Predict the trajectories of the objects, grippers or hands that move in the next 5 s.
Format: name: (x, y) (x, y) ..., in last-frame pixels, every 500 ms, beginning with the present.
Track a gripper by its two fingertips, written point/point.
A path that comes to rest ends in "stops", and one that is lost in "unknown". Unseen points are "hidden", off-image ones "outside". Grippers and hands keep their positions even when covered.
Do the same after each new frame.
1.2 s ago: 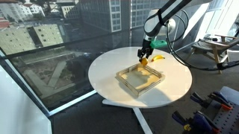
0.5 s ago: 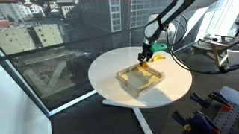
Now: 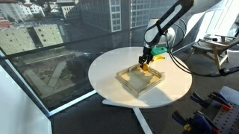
orange fruit: (145, 67) (145, 69) (146, 72) (145, 74) (136, 75) (128, 77) stops
gripper: (147, 65)/(142, 67) (149, 66)/(144, 68) (150, 66)/(145, 69) (150, 66)/(144, 69) (151, 65)/(144, 68) (151, 65)/(144, 68) (151, 64)/(144, 67) (151, 63)/(143, 65) (153, 62)/(146, 65) (157, 60)/(149, 63) (161, 58)/(153, 61)

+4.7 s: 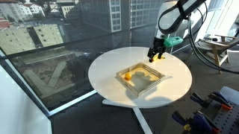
gripper: (159, 59)/(151, 62) (163, 57)/(155, 60) (167, 55)/(158, 58) stops

